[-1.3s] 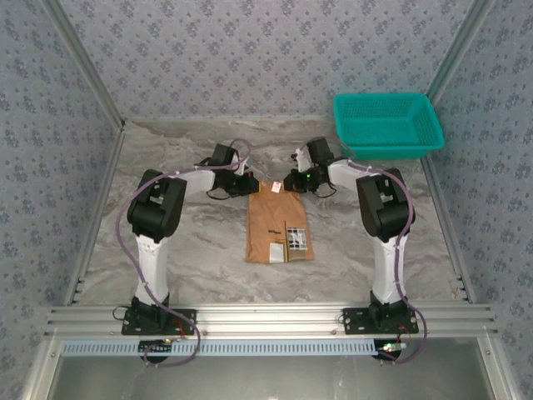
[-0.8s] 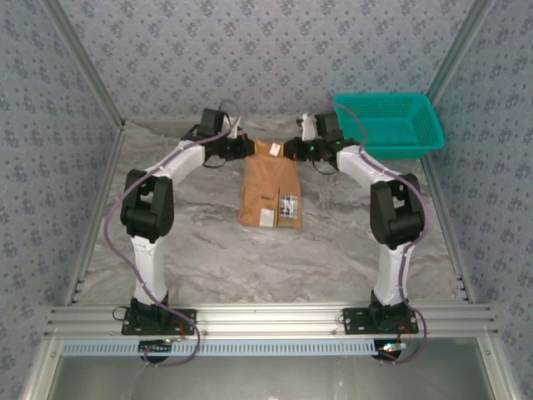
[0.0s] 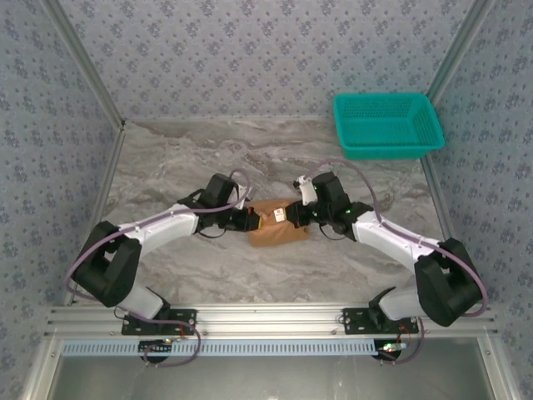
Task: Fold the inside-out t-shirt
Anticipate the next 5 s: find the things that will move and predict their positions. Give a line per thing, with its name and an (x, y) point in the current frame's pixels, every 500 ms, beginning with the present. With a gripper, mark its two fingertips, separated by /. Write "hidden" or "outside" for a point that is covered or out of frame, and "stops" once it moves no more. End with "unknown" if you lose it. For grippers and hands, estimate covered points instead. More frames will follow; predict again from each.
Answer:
brown t-shirt: (277, 223) (278, 220) (279, 218) (280, 217) (280, 217) (279, 218) (278, 220) (277, 221) (267, 217) (218, 191) (201, 175)
robot's left gripper: (259, 223)/(259, 223) (258, 202)/(258, 202) (257, 206)/(259, 206) (242, 197)/(258, 197) (260, 208)/(274, 209) (258, 225)/(272, 225) (263, 227)/(277, 228) (263, 213)/(279, 216) (272, 225)/(288, 232) (219, 194)/(236, 201) (202, 194)/(221, 194)
robot's right gripper: (286, 211)/(286, 211) (289, 196)/(290, 196) (290, 200)/(294, 199) (299, 191)/(313, 189) (284, 204)/(295, 203) (293, 212)/(303, 212) (292, 229)/(299, 229) (302, 216)/(313, 218) (328, 205)/(344, 210) (326, 206)/(341, 211) (320, 203)/(335, 207)

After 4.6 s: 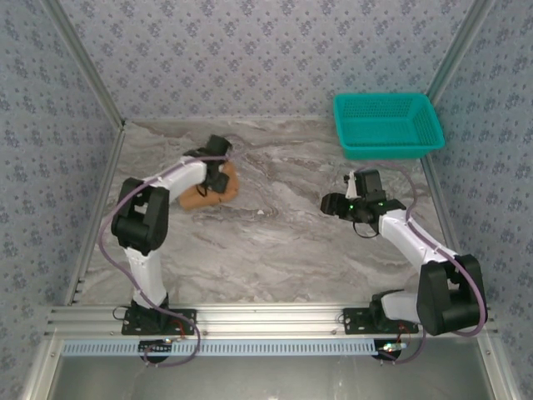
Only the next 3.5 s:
brown t-shirt: (208, 186) (199, 173) (197, 169) (192, 159) stops
robot's left gripper: (201, 180)/(219, 186) (204, 208)/(223, 206) (188, 193)/(205, 187) (184, 181)/(200, 174) (148, 195)/(175, 184) (150, 200)/(178, 195) (151, 195)/(178, 192) (151, 193)/(179, 189)
robot's right gripper: (323, 205)/(339, 209) (318, 204)/(333, 208) (315, 206)/(330, 209) (315, 206)/(331, 209) (343, 189)/(375, 189) (359, 199)/(389, 203) (363, 191)/(392, 195) (362, 189)/(391, 194)

